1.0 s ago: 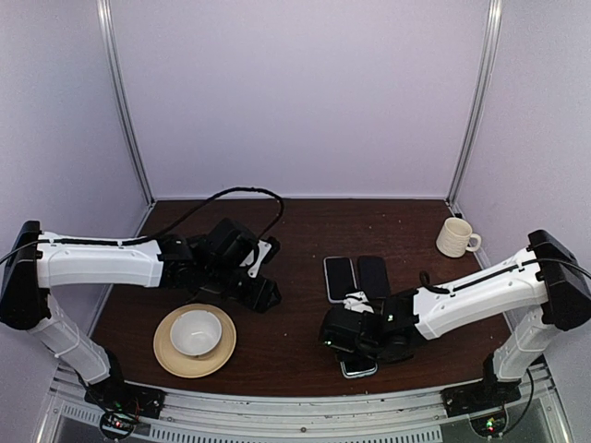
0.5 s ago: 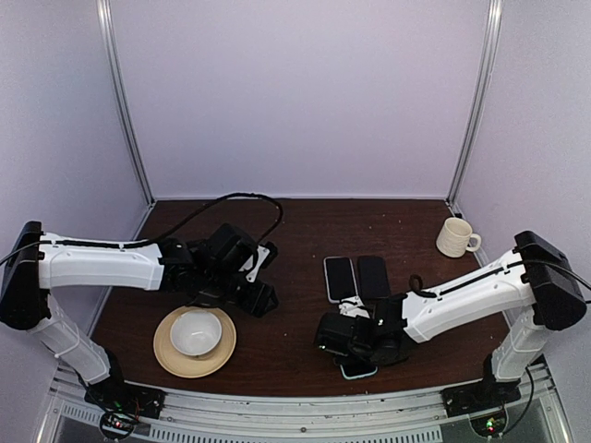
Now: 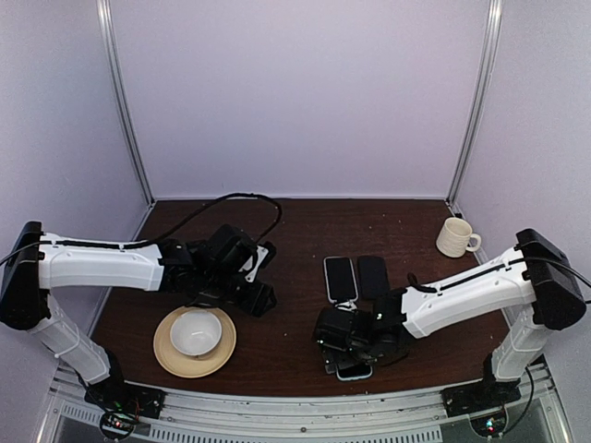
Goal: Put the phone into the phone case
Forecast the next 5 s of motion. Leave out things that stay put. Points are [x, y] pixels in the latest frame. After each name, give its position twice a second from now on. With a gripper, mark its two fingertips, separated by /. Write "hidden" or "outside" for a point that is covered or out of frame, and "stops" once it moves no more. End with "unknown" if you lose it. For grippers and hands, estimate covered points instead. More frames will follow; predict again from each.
black smartphone: [350, 350] [349, 350] [349, 350] [349, 350] [349, 350] [348, 351] [347, 348] [340, 313] [337, 303] [325, 307] [323, 317]
light blue phone case: [350, 351] [349, 351] [349, 351] [349, 351] [349, 351] [348, 351] [347, 349] [340, 313] [337, 303] [325, 307] [322, 316]
robot's left gripper: [256, 294]/[275, 303] [269, 292]/[291, 306] [277, 299]/[298, 314] [289, 296]/[309, 310] [290, 291]/[312, 306] [288, 294]/[310, 309] [287, 293]/[310, 307] [301, 281]/[324, 290] [320, 275]/[326, 276] [319, 282]/[321, 283] [310, 288]/[310, 293]
robot's right gripper: [328, 357]/[367, 346] [347, 357]/[379, 345] [363, 367]/[369, 365] [352, 346]/[386, 324] [331, 351]/[369, 338] [328, 359]/[363, 350] [331, 358]/[362, 348] [325, 318]/[358, 305] [321, 313]/[354, 296] [325, 312]/[363, 284] [348, 307]/[362, 272]

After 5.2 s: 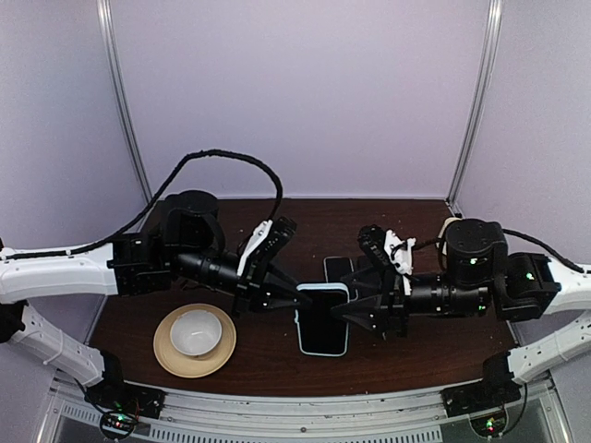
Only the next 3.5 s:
black smartphone: [323, 320] [323, 321] [322, 302] [319, 299] [324, 290] [344, 296] [344, 332] [348, 337]
light blue phone case: [322, 319] [323, 320] [322, 301] [319, 298] [324, 289] [344, 296] [344, 332] [348, 337]
robot's left gripper: [311, 295]/[310, 300] [312, 291]/[309, 310] [314, 289]/[312, 303] [310, 293]/[310, 298] [306, 271]/[310, 297] [243, 242]/[274, 264] [230, 243]/[263, 261] [166, 222]/[199, 224]
robot's right gripper: [332, 311]/[342, 282] [333, 302]/[334, 299] [334, 280]/[334, 277] [331, 313]/[337, 289] [335, 295]/[336, 293] [347, 326]/[349, 326] [352, 339]/[361, 341] [361, 287]/[391, 286]

